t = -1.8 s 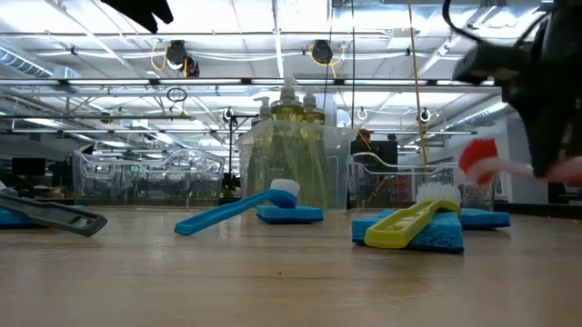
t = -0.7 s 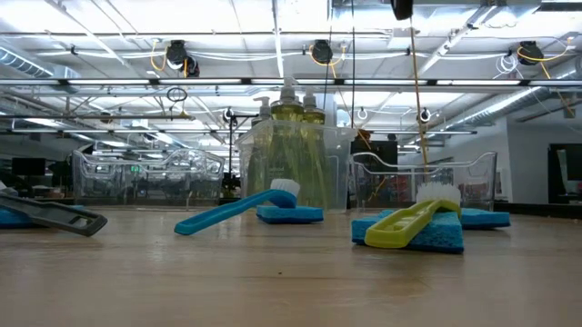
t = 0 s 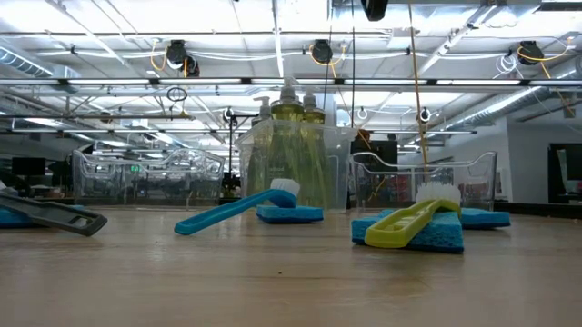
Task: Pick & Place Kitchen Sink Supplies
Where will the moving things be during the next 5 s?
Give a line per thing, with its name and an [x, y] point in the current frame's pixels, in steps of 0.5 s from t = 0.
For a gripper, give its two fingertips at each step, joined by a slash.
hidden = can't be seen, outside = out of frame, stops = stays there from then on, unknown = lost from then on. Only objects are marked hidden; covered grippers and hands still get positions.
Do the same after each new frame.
red dish brush: hidden hidden hidden hidden hidden hidden hidden [138, 91] [140, 124] [143, 157] [145, 176]
robot's left gripper: outside outside outside outside outside [219, 21]/[221, 20] [159, 75]/[160, 77] [143, 111]/[142, 112] [125, 146]/[122, 148] [139, 161]/[131, 165] [159, 115]/[143, 131]
robot's right gripper: outside outside outside outside outside outside outside outside/[327, 10] stops

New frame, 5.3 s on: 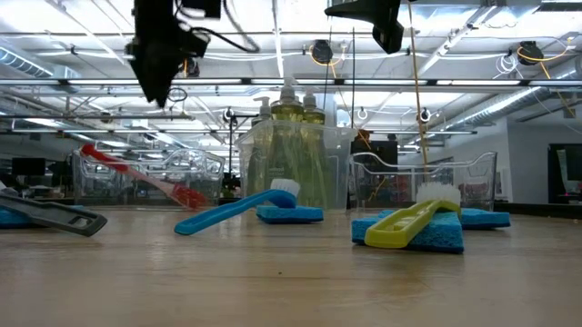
robot's left gripper: [148, 102]/[160, 105] [121, 66]/[154, 58] [78, 88]/[122, 91] [39, 170]/[97, 171] [70, 172]/[101, 174] outside/[37, 172] [78, 174]/[127, 172] [53, 173]/[103, 173] [55, 174]/[111, 175] [31, 203]/[95, 207] [33, 200]/[94, 206]
robot's right gripper: outside/[327, 11] outside/[335, 30] outside/[347, 9] outside/[355, 7] outside/[359, 15] outside/[359, 15] outside/[359, 15] outside/[355, 22] outside stops

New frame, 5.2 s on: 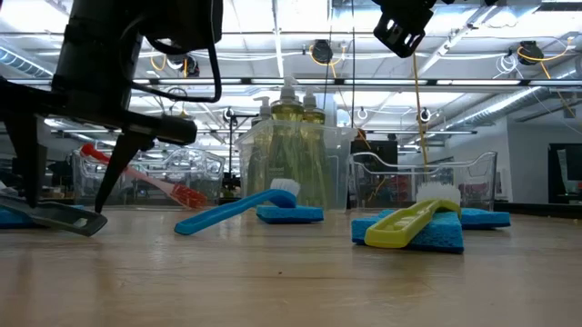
gray dish brush: [45, 212] [57, 212] [62, 210] [85, 211] [84, 163] [125, 100] [172, 69] [177, 45] [159, 63] [152, 120] [151, 139]
blue sponge: [25, 217] [25, 217] [31, 217] [133, 213] stops
robot's left gripper: [25, 198]/[86, 205] [18, 222]/[82, 229] [37, 230]/[77, 234] [56, 230]/[67, 231] [63, 166]/[68, 167] [106, 108]/[110, 109] [176, 79]/[179, 79] [162, 58]/[163, 59] [142, 68]/[143, 69] [134, 122]/[134, 123] [134, 146]/[133, 147]
robot's right gripper: outside outside outside outside outside outside outside/[368, 5] outside/[326, 25] [324, 6]/[322, 32] outside/[325, 23] outside/[325, 25]

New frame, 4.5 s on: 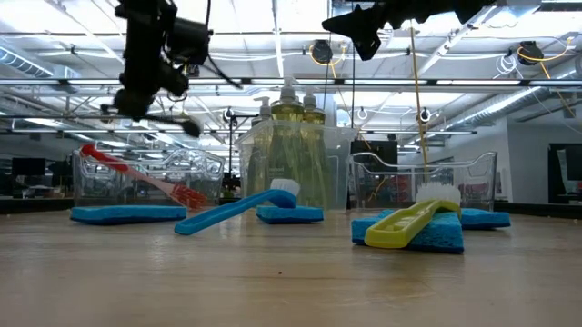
gray dish brush: [152, 120] [151, 139] [150, 157] [150, 170] [166, 181] stops
robot's left gripper: [134, 122]/[134, 123] [134, 146]/[133, 147] [135, 157]/[134, 158] [137, 163]/[133, 166] [131, 142]/[117, 152] [128, 114]/[125, 119] [119, 104]/[130, 97] [170, 106]/[202, 85] [205, 175]/[247, 157] [217, 208]/[260, 200] [204, 225]/[235, 221]
robot's right gripper: outside/[325, 23] outside/[325, 25] outside/[329, 21] outside/[334, 13] outside/[335, 12] outside/[344, 13] outside/[389, 9] outside/[438, 17] outside/[446, 18] stops

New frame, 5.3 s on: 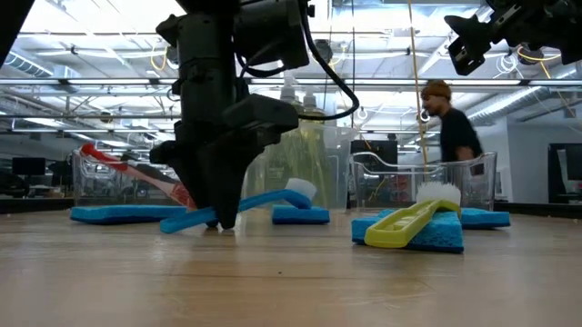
blue dish brush: [239, 205] [243, 183] [232, 128] [185, 93] [164, 84] [151, 97] [133, 124] [141, 148] [143, 160] [138, 176] [138, 194]
robot's left gripper: [213, 224]/[223, 223] [221, 214]/[232, 212] [226, 134]/[237, 128] [161, 107]/[169, 103] [106, 96]/[108, 97] [148, 94]/[144, 98] [105, 119]/[99, 122] [117, 144]/[111, 147] [123, 158]/[116, 161] [122, 162]/[114, 167] [129, 148]/[108, 163]

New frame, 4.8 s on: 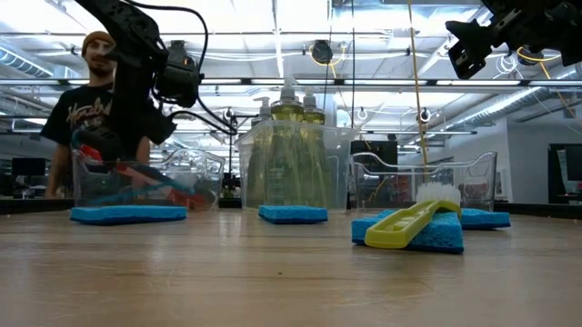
robot's left gripper: [127, 157]/[109, 168] [128, 135]/[106, 151] [127, 100]/[114, 116] [113, 100]/[122, 104] [159, 76]/[173, 62] [196, 35]/[202, 22] [191, 34]/[196, 23] [176, 74]/[181, 54] [201, 61]/[207, 32] [206, 61]/[209, 33] [174, 78]/[174, 47]
robot's right gripper: outside/[447, 24] outside/[447, 25] outside/[447, 24] outside/[447, 24] outside/[447, 20] outside/[446, 21] outside/[450, 22] [481, 5]/[449, 38] [459, 19]/[435, 49] [459, 14]/[437, 48] outside/[432, 9]

